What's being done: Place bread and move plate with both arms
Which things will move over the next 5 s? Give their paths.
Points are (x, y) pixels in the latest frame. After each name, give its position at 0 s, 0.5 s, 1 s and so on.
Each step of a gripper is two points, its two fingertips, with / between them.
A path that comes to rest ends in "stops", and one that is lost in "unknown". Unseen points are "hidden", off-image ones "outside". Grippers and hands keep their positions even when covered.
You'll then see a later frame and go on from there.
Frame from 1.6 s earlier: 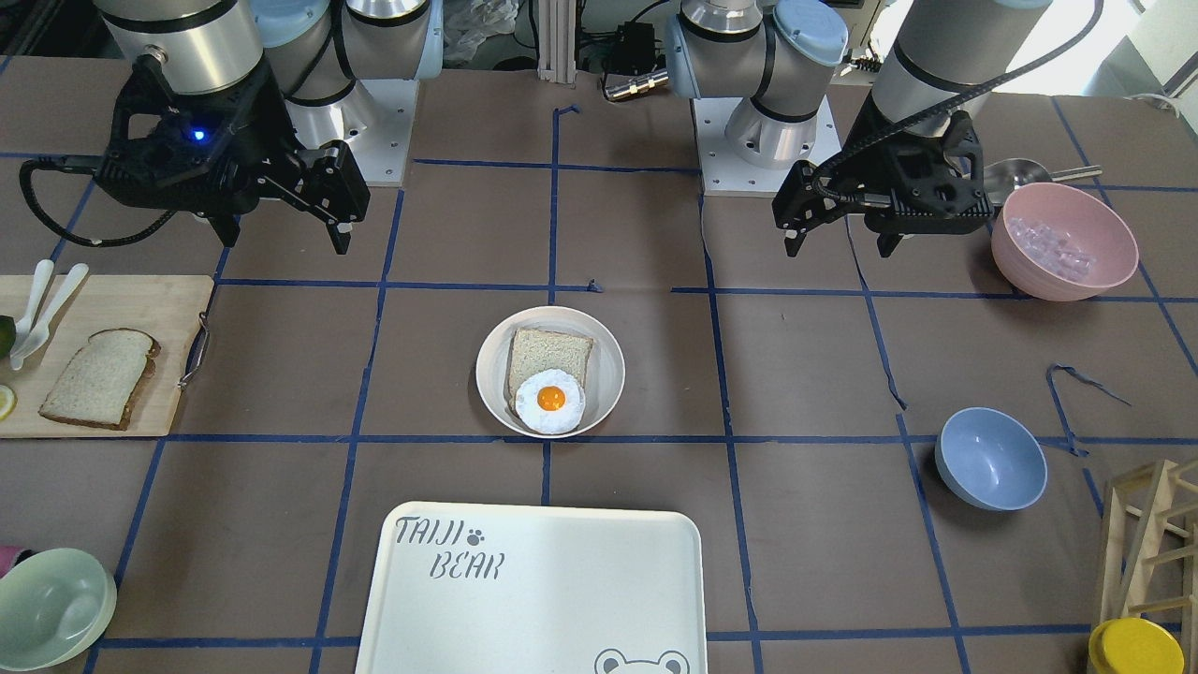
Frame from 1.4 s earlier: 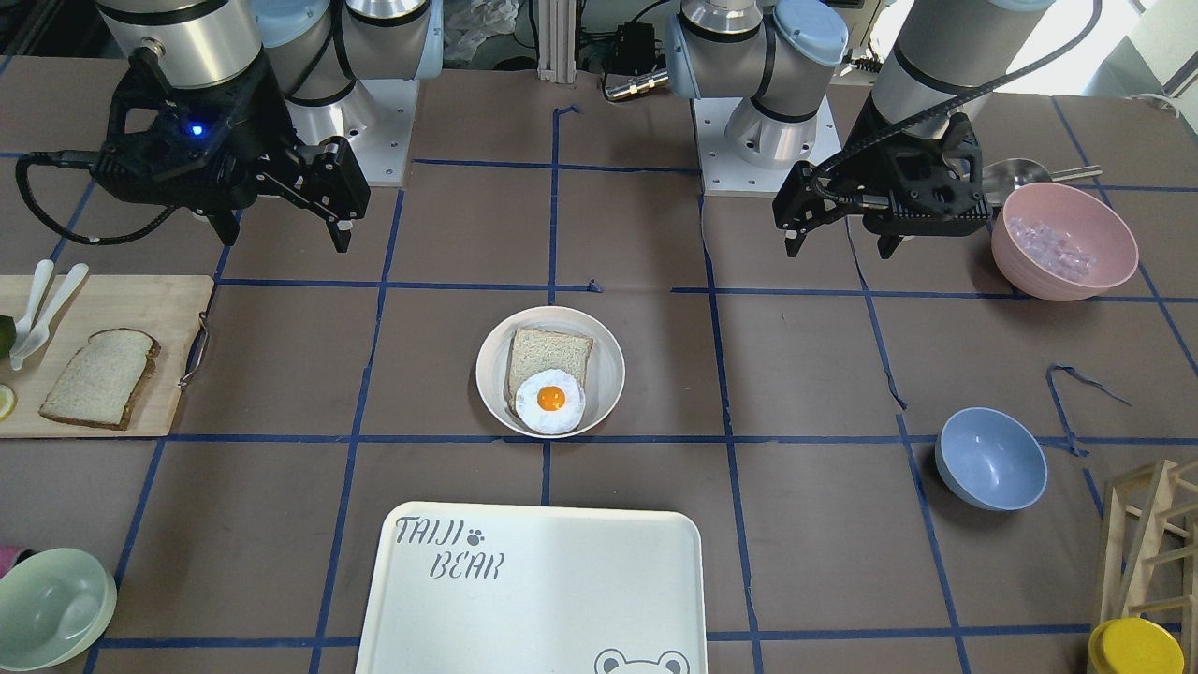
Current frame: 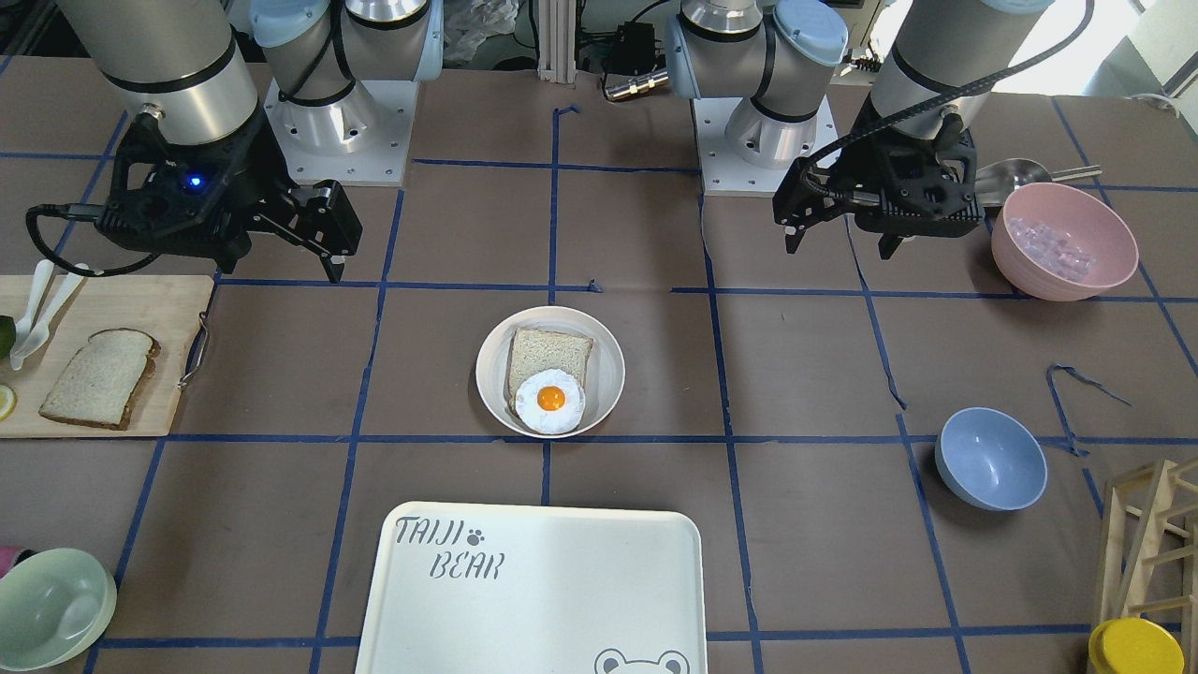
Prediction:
brown-crusted bread slice: (101, 378) (101, 378) (101, 378) (101, 378) (101, 378) (101, 378) (101, 378) (108, 381) (160, 402) (241, 415) (390, 392)
robot's right gripper: (332, 274)/(234, 265) (277, 323)/(184, 312) (197, 392)/(115, 371) (175, 413)/(103, 397) (155, 397)/(107, 387) (144, 383)/(98, 372) (151, 381)/(109, 371) (135, 375)/(130, 373) (127, 375)/(122, 374) (254, 375)/(253, 375) (470, 327)/(469, 327)

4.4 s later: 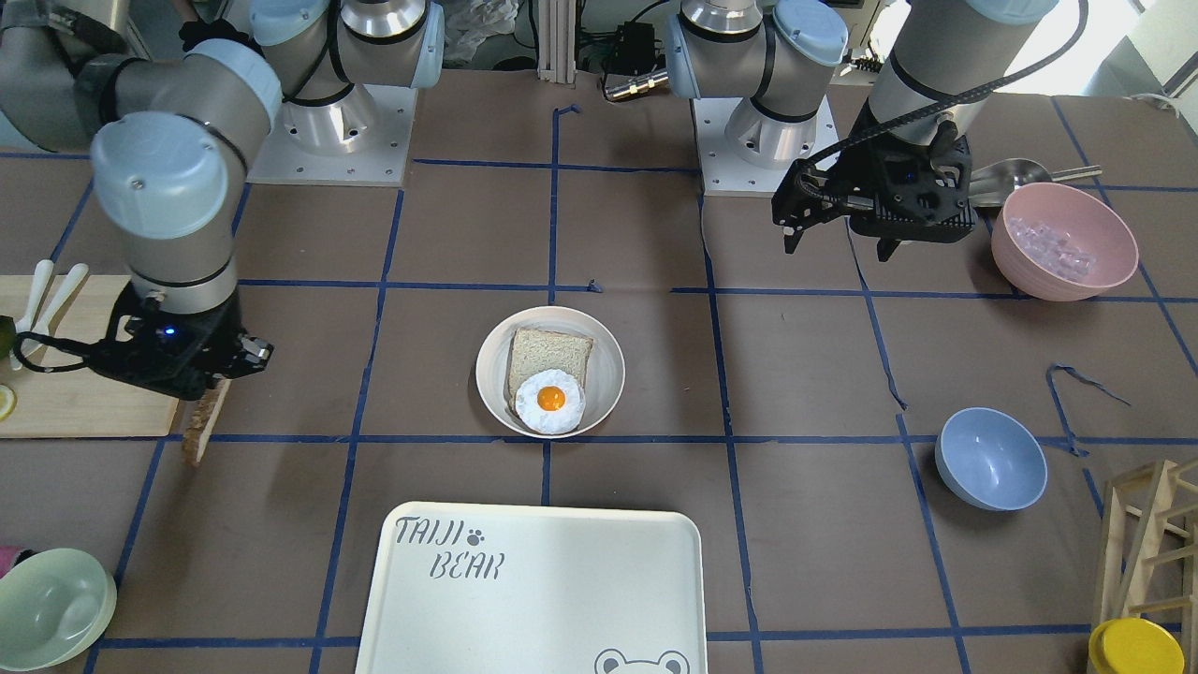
brown-crusted bread slice: (204, 419) (381, 394) (445, 379) (508, 364) (546, 361) (564, 366) stops
robot's left gripper: (875, 255)/(790, 248) (875, 259)/(790, 252) (875, 260)/(790, 253) (875, 260)/(790, 253) (874, 261)/(790, 254) (872, 265)/(788, 259) (868, 297)/(785, 291) (801, 326)/(727, 320) (725, 368)/(657, 356) (661, 390)/(610, 378) (645, 397)/(602, 386)
robot's right gripper: (223, 378)/(222, 378) (452, 333)/(451, 333) (530, 317)/(529, 317) (554, 321)/(554, 321) (571, 328)/(545, 321) (526, 351)/(444, 346) (336, 353)/(232, 362) (278, 245)/(161, 248) (279, 261)/(166, 251) (289, 265)/(181, 253) (291, 266)/(183, 254)

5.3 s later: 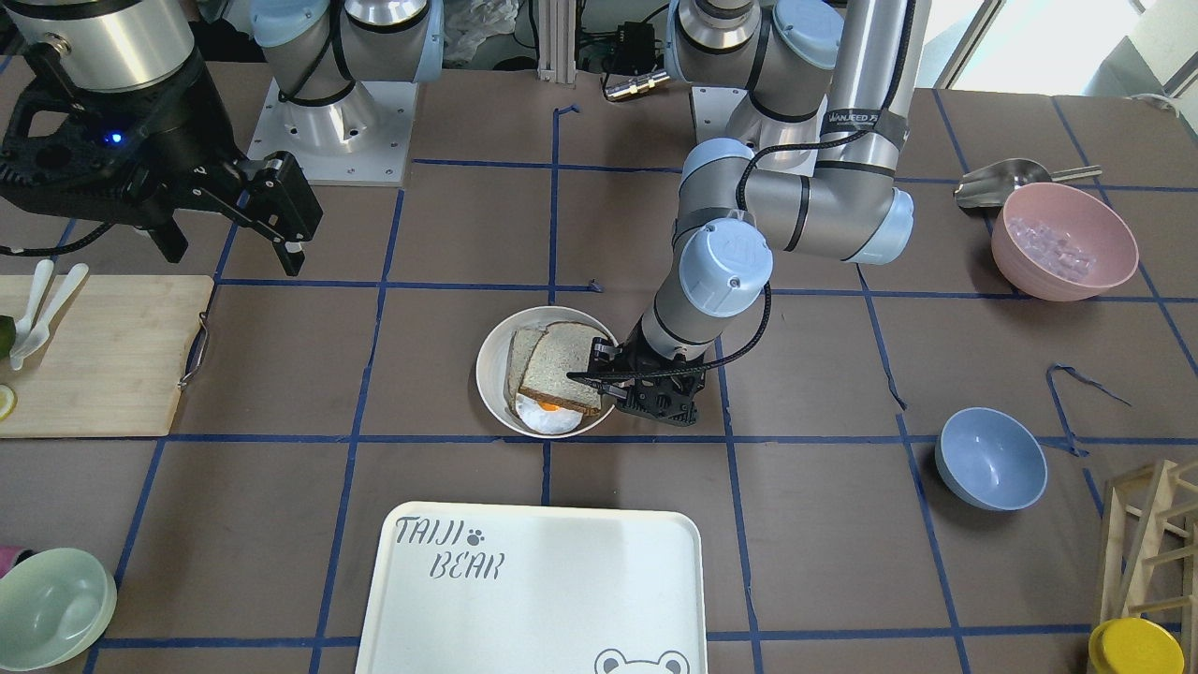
brown-crusted bread slice: (567, 367) (567, 367) (567, 367) (567, 367) (567, 367) (561, 375) (553, 385) (553, 435) (563, 536) (564, 610) (550, 623)
round white plate: (550, 373) (550, 373) (550, 373) (550, 373) (550, 373) (546, 383) (539, 396) (539, 447) (547, 548) (547, 621) (533, 635)
pale square bread slice: (548, 369) (548, 369) (548, 369) (548, 369) (548, 369) (543, 379) (534, 394) (533, 446) (542, 546) (541, 620) (526, 635)
fried egg: (550, 401) (550, 401) (550, 401) (550, 401) (550, 401) (549, 414) (546, 432) (548, 487) (554, 593) hidden hidden
robot's left gripper: (645, 400)/(602, 389) (645, 408)/(609, 399) (648, 404)/(613, 396) (645, 398)/(611, 390) (635, 396)/(609, 390) (613, 394)/(610, 393) (609, 395)/(606, 395) (634, 435)/(631, 435) (648, 558)/(645, 558) (640, 640)/(637, 639) (624, 649)/(620, 648)

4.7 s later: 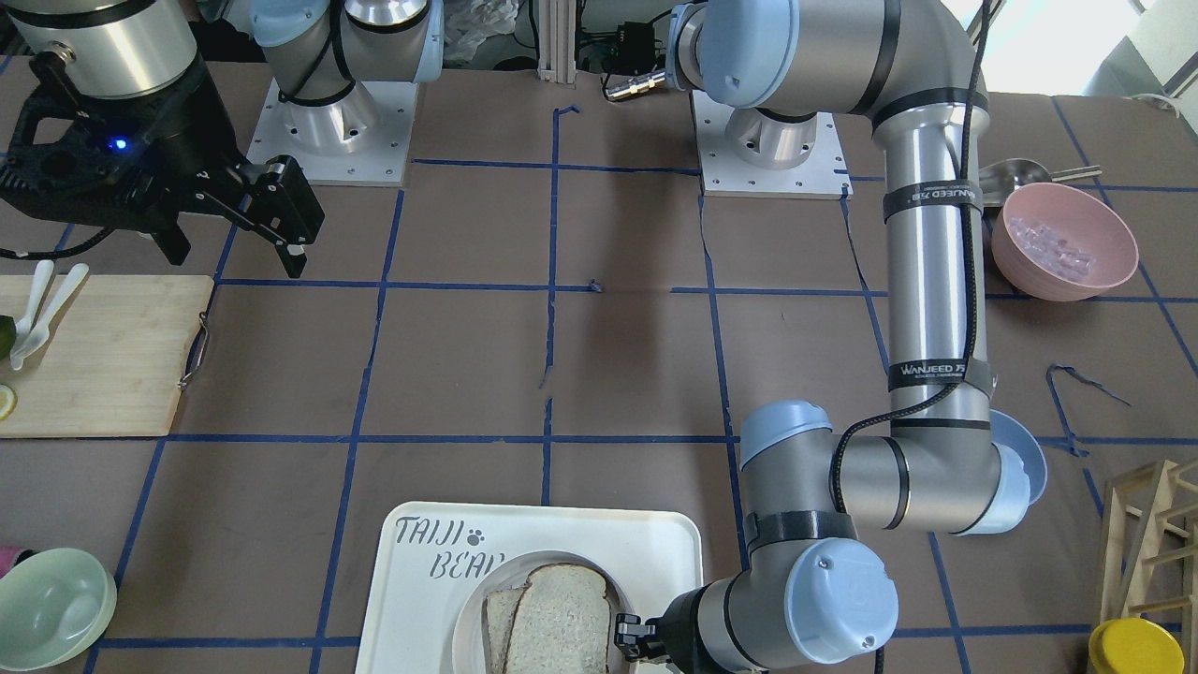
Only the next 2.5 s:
robot's left gripper: (635, 651)/(632, 650) (627, 644)/(603, 639) (691, 621)/(615, 606) (806, 534)/(719, 525) (869, 391)/(779, 385) (863, 293)/(777, 289)

